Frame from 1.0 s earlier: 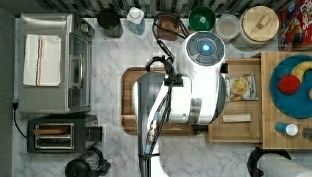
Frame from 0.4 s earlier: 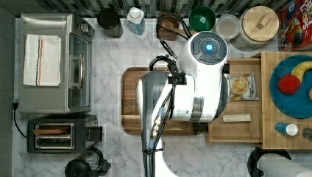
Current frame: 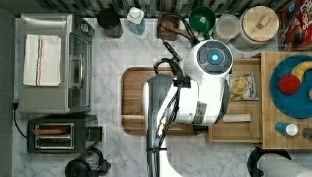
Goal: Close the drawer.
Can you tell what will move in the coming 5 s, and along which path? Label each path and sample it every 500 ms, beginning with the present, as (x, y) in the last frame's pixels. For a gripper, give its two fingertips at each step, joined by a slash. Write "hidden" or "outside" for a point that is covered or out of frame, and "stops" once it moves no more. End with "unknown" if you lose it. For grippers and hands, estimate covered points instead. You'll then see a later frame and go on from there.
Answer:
wooden drawer with black handle: (234, 100) (234, 100) (234, 100) (234, 100) (234, 100) (234, 100) (234, 100) (235, 100) (242, 100) (251, 100) (265, 100)
gripper: (188, 82)/(178, 72) (185, 93)/(164, 83) (166, 96)/(153, 94) (159, 87)/(155, 87) (164, 83)/(160, 83) (166, 96)/(162, 96) (171, 99)/(167, 100) (188, 100)/(184, 101) (199, 99)/(195, 100) (205, 92)/(202, 93) (220, 89)/(216, 89)

